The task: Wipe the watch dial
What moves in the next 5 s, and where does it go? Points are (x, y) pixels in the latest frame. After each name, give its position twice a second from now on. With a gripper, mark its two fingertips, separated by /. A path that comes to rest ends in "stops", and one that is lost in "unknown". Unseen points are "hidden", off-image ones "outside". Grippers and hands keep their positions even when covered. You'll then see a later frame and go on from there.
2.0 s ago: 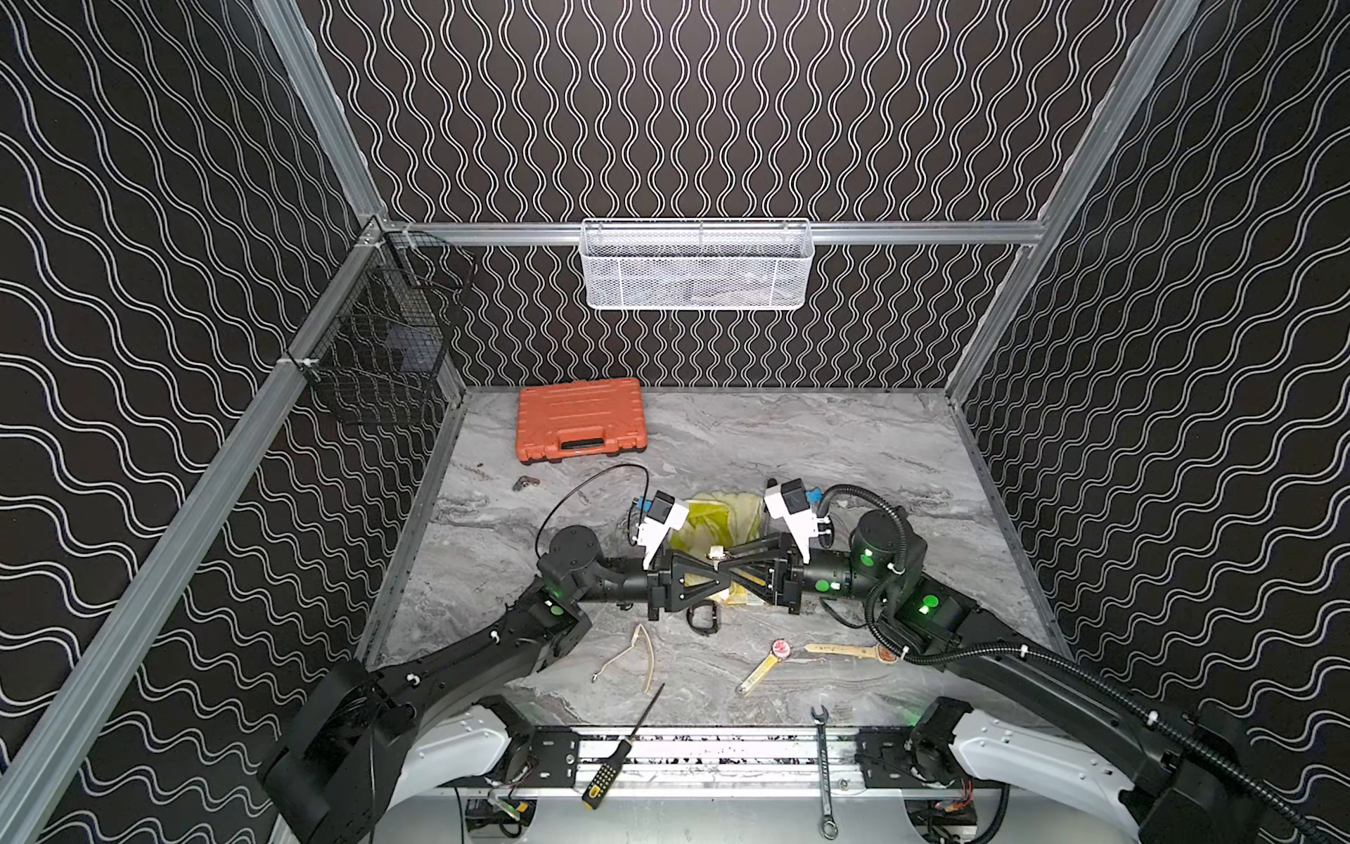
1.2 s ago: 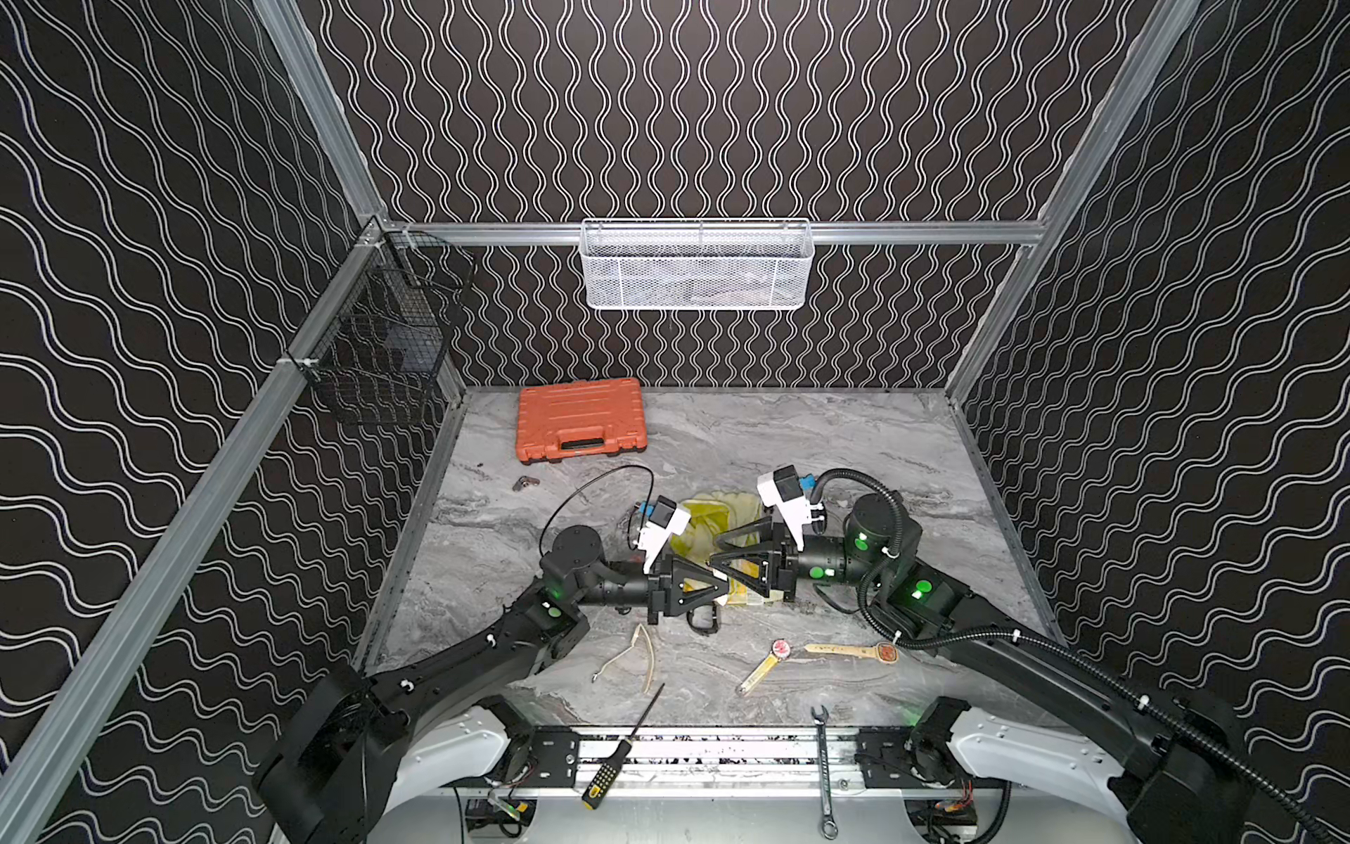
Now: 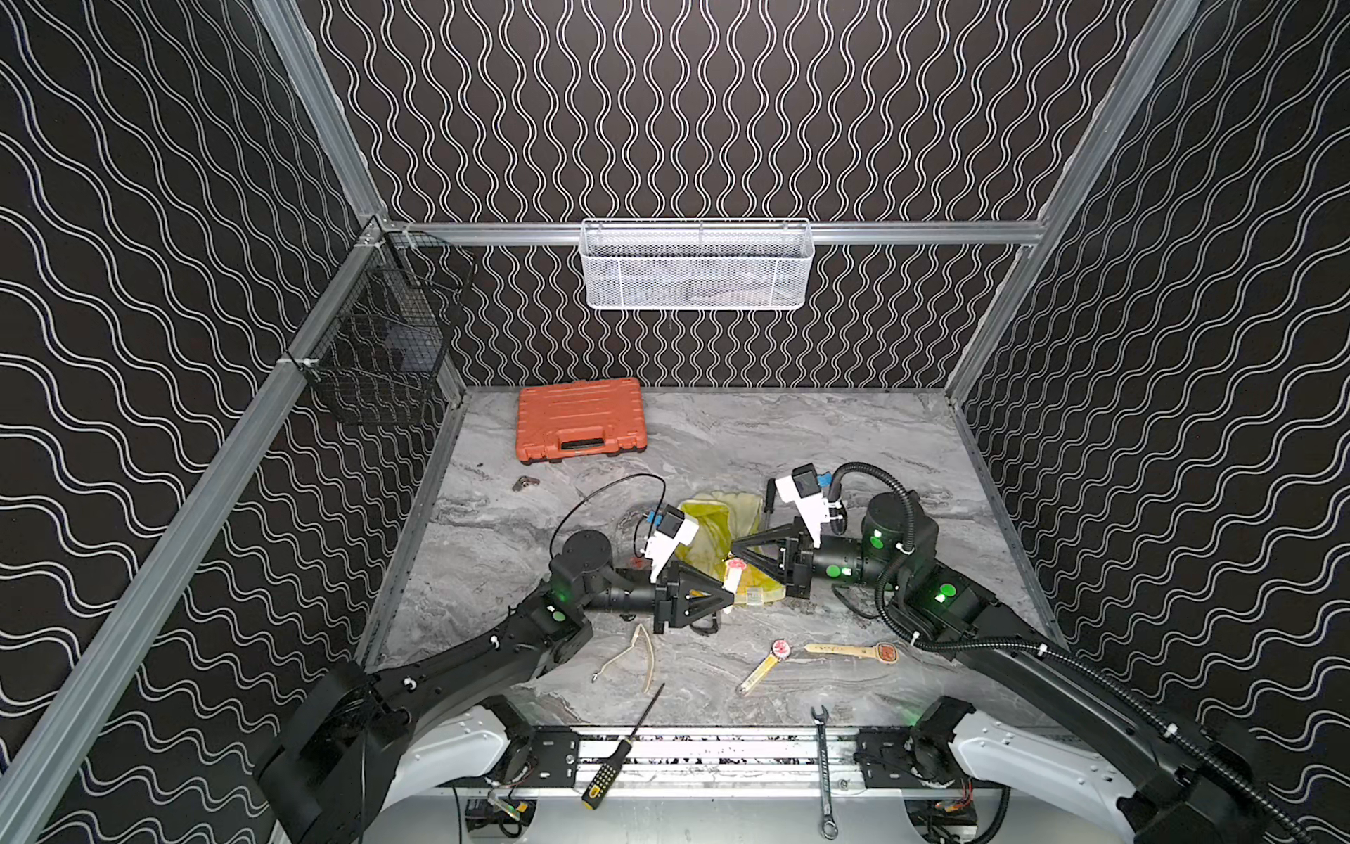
pink-dial watch with pale strap: (732, 576) (732, 576) (728, 582) (723, 591) (722, 593) (726, 593) (723, 591) (721, 582) (705, 578) stops
robot's left gripper: (732, 593)/(733, 600) (733, 583)/(737, 600) (730, 581)/(732, 593) (720, 574)/(724, 592) (722, 577)/(724, 590) (729, 580)/(732, 594) (730, 586)/(730, 588) (724, 586)/(725, 588) (700, 592)/(702, 593) (686, 586)/(688, 586) (705, 584)/(706, 585)
robot's right gripper: (733, 545)/(733, 544) (731, 544)/(731, 544) (726, 552)/(726, 552) (724, 555)/(724, 555) (722, 556)/(722, 556) (719, 554)/(718, 554) (720, 552)/(720, 552) (734, 522)/(744, 523) (738, 546)/(755, 552) (717, 582)/(720, 584) (751, 551)/(751, 551)

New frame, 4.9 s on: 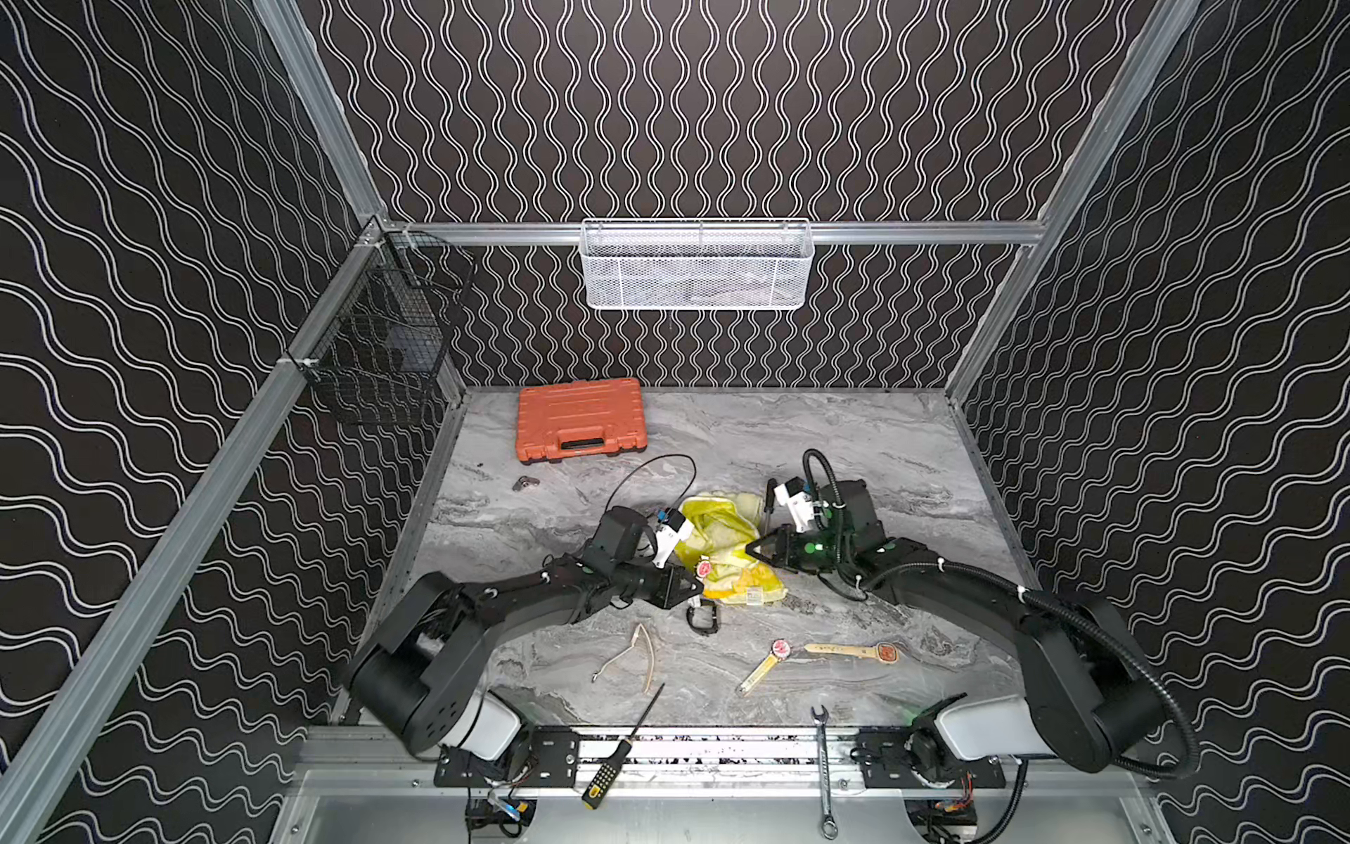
robot's right gripper: (747, 550)/(747, 550) (741, 555)/(742, 555) (730, 559)/(730, 559) (711, 552)/(711, 552) (704, 562)/(704, 562) (697, 544)/(697, 544) (700, 570)/(700, 570) (701, 559)/(701, 559) (699, 569)/(699, 569) (714, 569)/(714, 569) (697, 559)/(697, 559)

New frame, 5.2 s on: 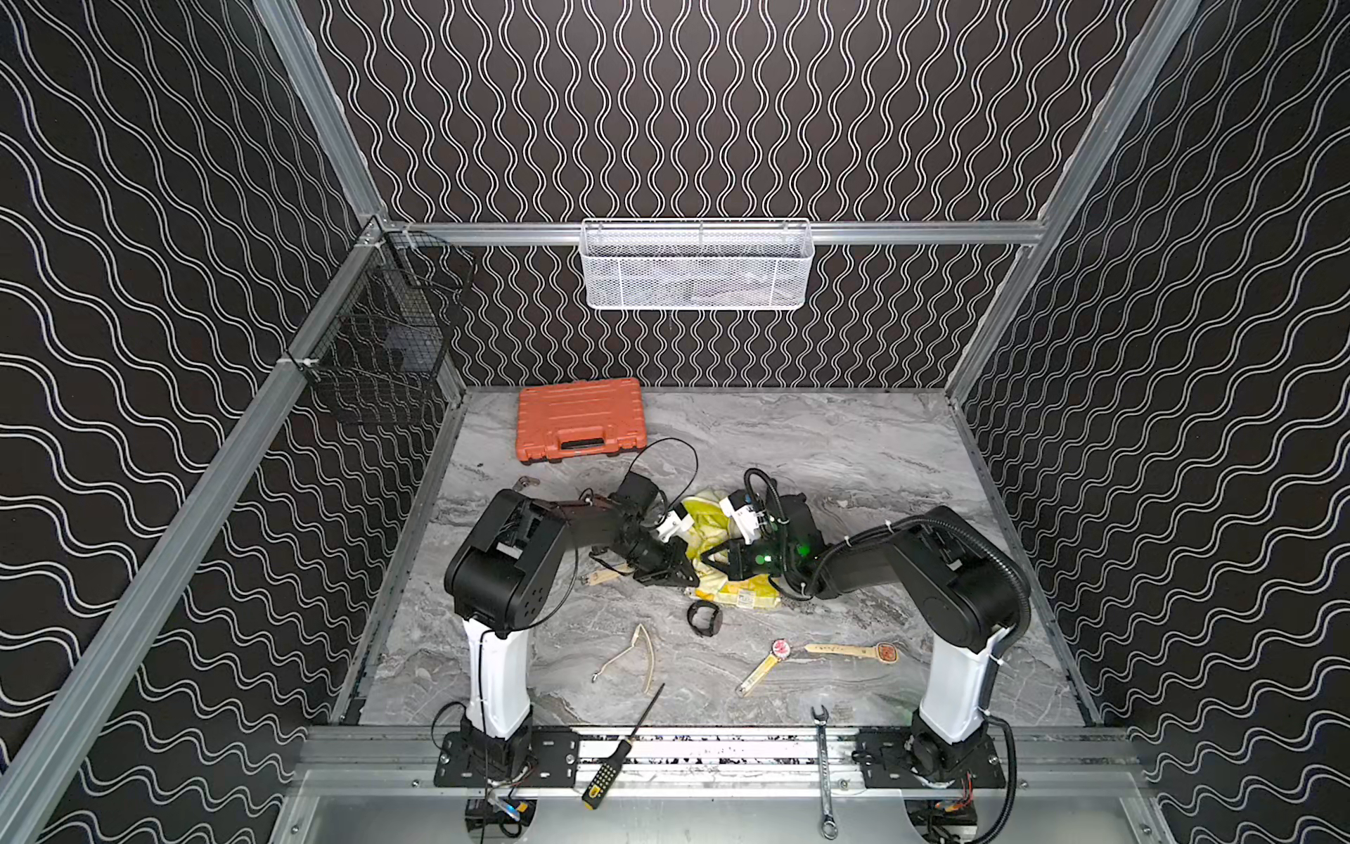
pink-dial watch with pale strap: (698, 565) (700, 566) (698, 567) (698, 568) (698, 562) (698, 544) (654, 498) (624, 504) (616, 506) hidden hidden
robot's left gripper: (695, 587)/(696, 586) (696, 588)/(697, 587) (696, 588)/(697, 588) (697, 587)/(698, 587) (695, 585)/(696, 584) (693, 563)/(694, 563) (639, 511)/(641, 511) (624, 517)/(631, 516) (589, 518)/(605, 517) (602, 550)/(624, 553) (611, 577)/(630, 580)
robot's right gripper: (706, 562)/(706, 562) (707, 549)/(707, 549) (702, 573)/(703, 573) (721, 559)/(721, 559) (697, 566)/(698, 565) (748, 568)/(749, 568) (756, 569)/(757, 569) (761, 568)/(761, 568) (757, 558)/(764, 556) stops

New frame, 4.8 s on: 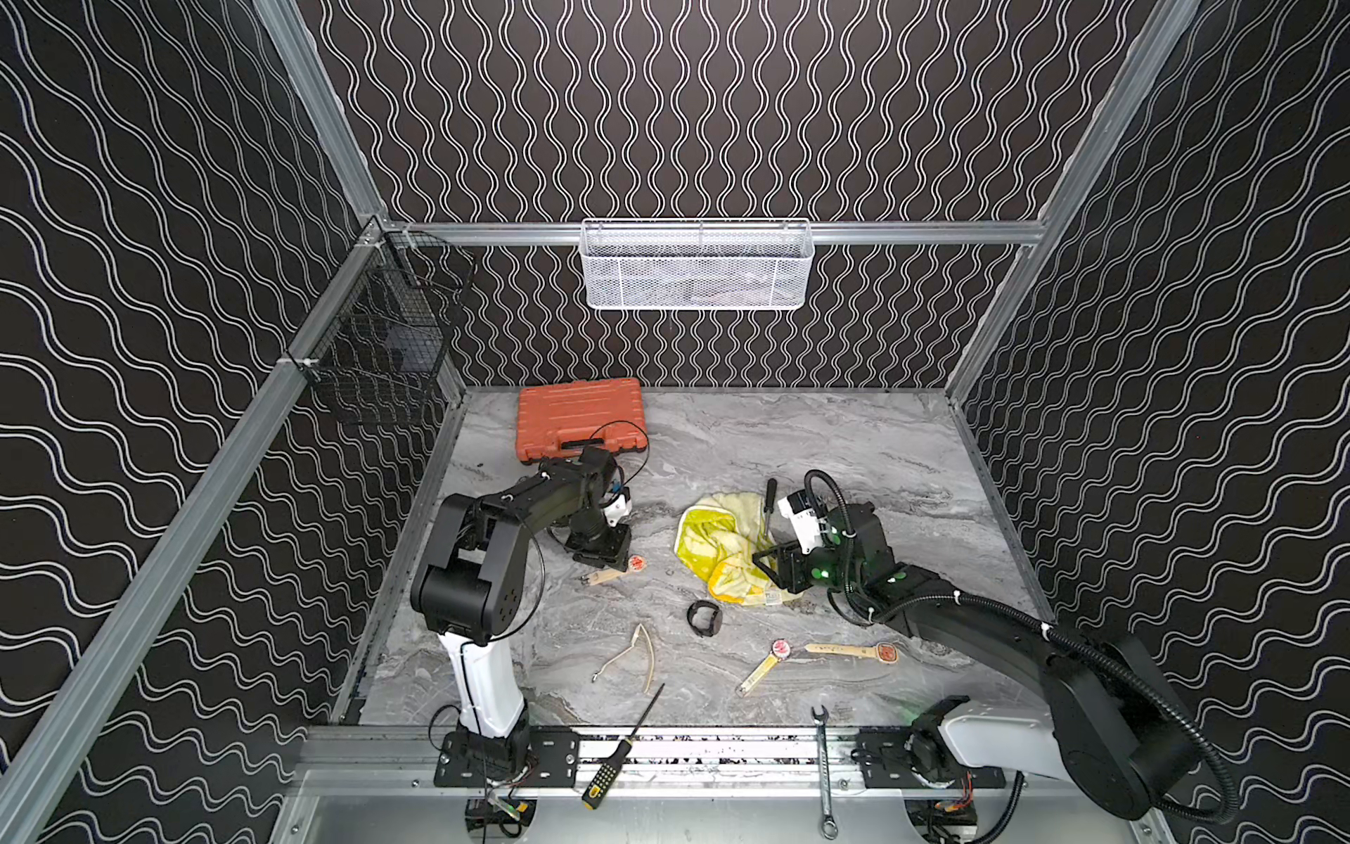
orange-dial watch with beige strap: (614, 570) (622, 578) (629, 587) (640, 586) (652, 582) (659, 582) (666, 590) (677, 575) (698, 529) (726, 540) (734, 565)
robot's left gripper: (605, 565)/(626, 569) (621, 600)/(641, 603) (624, 604)/(631, 605) (637, 591)/(639, 591) (652, 584)/(654, 584) (656, 585)/(658, 585) (657, 584)/(660, 584) (641, 561)/(657, 562) (657, 543)/(672, 548) (705, 510)/(722, 543) (726, 505)/(736, 545)
robot's right gripper: (753, 558)/(769, 552) (756, 564)/(772, 557) (761, 564)/(777, 557) (754, 531)/(771, 528) (682, 556)/(693, 562) (657, 561)/(666, 574) (650, 565)/(654, 570) (652, 536)/(652, 536) (694, 507)/(694, 507) (726, 552)/(726, 551) (727, 563)/(726, 562)

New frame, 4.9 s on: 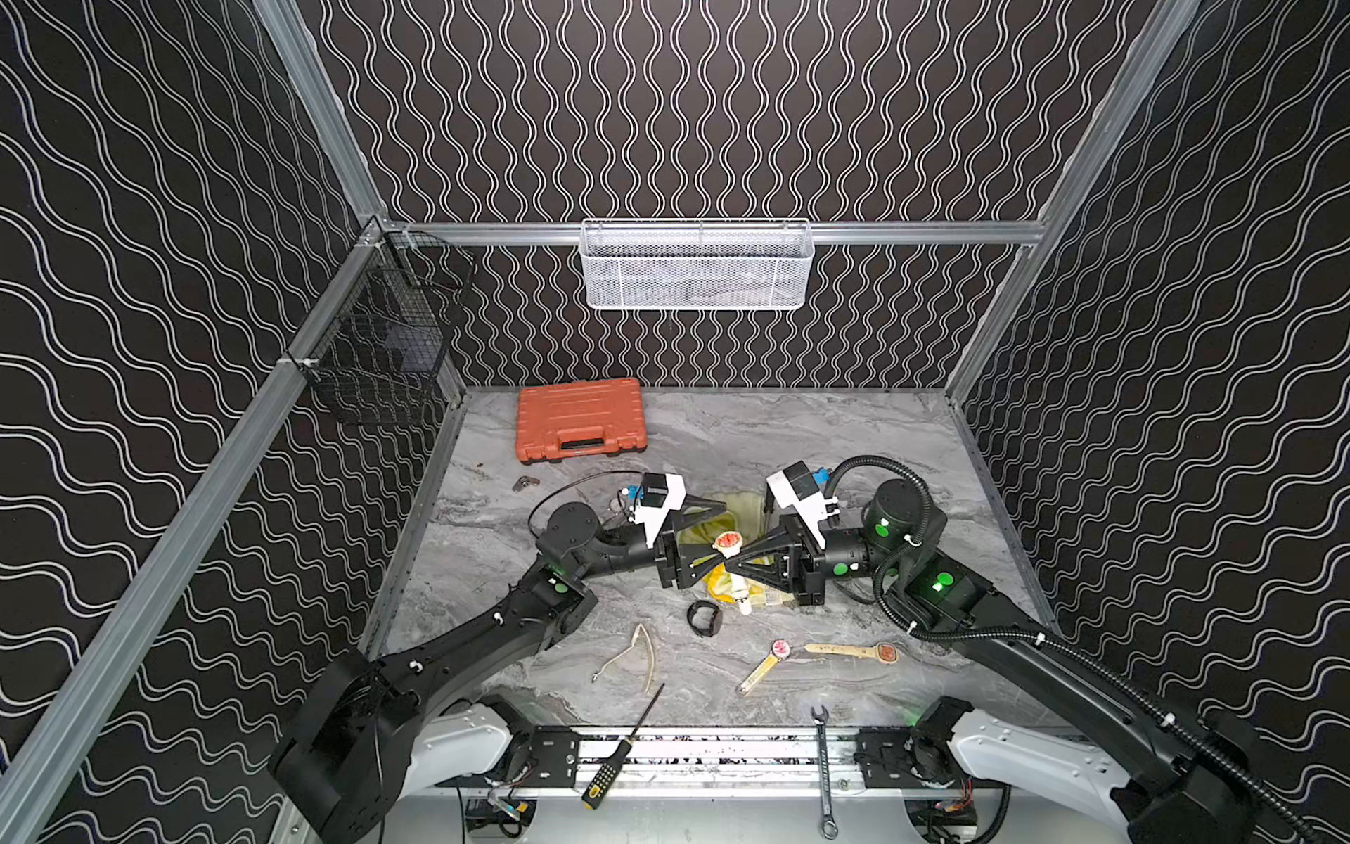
orange-dial watch with beige strap: (734, 565) (734, 564) (734, 562) (734, 557) (734, 551) (734, 549) (735, 550) (738, 545) (738, 539) (737, 535) (735, 527)
robot's left gripper: (725, 507)/(736, 546) (719, 518)/(730, 561) (723, 519)/(731, 557) (724, 520)/(729, 541) (731, 529)/(731, 530) (734, 531)/(734, 533) (733, 532)/(733, 534) (724, 528)/(727, 558) (736, 527)/(736, 545) (743, 529)/(743, 536) (747, 532)/(747, 535)

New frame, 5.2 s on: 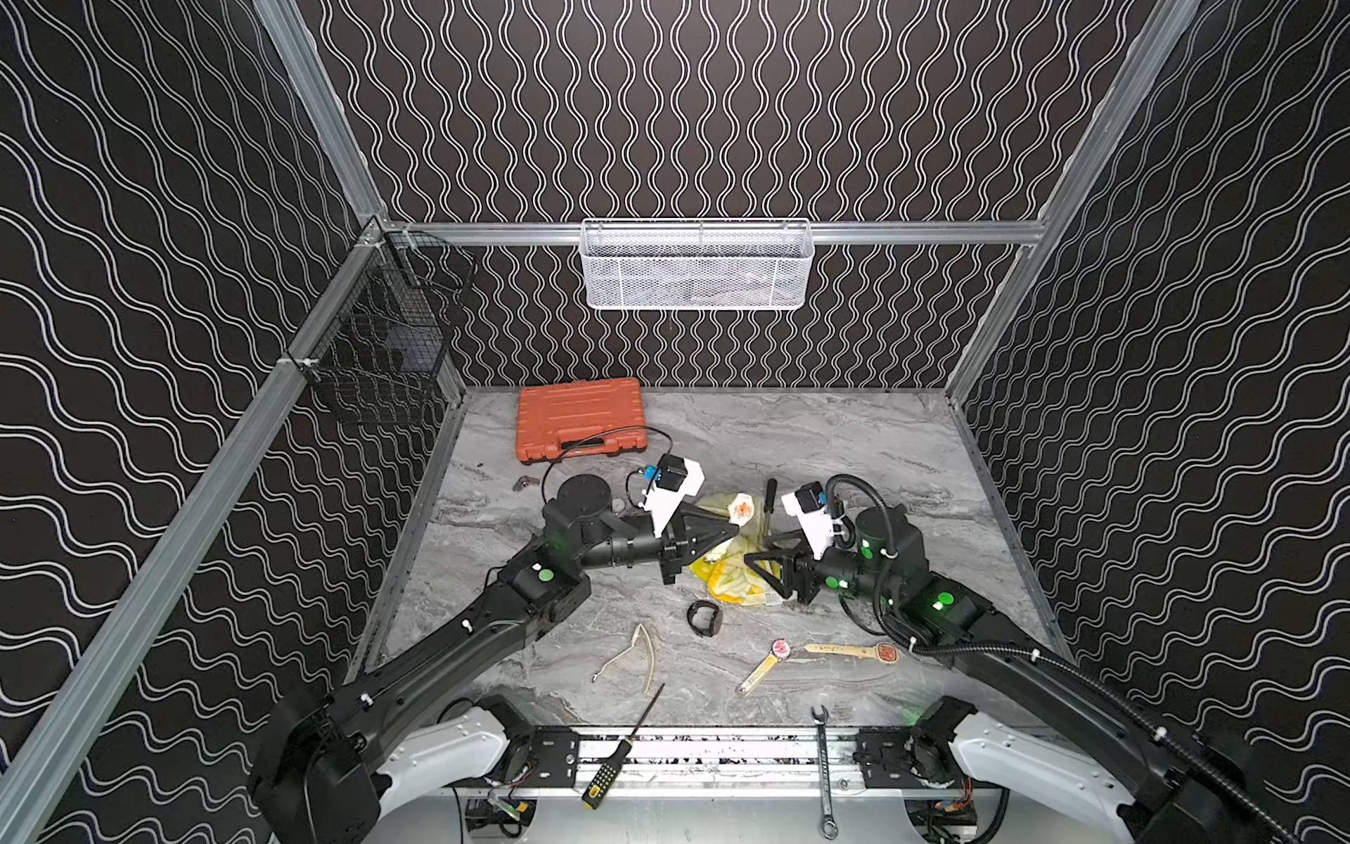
orange-dial watch with beige strap: (734, 523) (730, 555) (728, 559) (719, 563) (711, 573) (702, 582) (700, 585) (698, 587) stops
robot's left gripper: (736, 525)/(737, 527) (727, 560)/(728, 561) (727, 564)/(729, 565) (722, 562)/(723, 563) (709, 573)/(711, 573) (702, 578)/(708, 579) stops
robot's right gripper: (747, 556)/(764, 541) (786, 564)/(815, 572) (766, 570)/(785, 578) (772, 564)/(773, 565) (739, 559)/(740, 559) (721, 560)/(722, 560) (710, 562)/(710, 562) (721, 568)/(722, 568) (707, 573)/(708, 572) (730, 569)/(731, 569) (707, 569)/(708, 569)

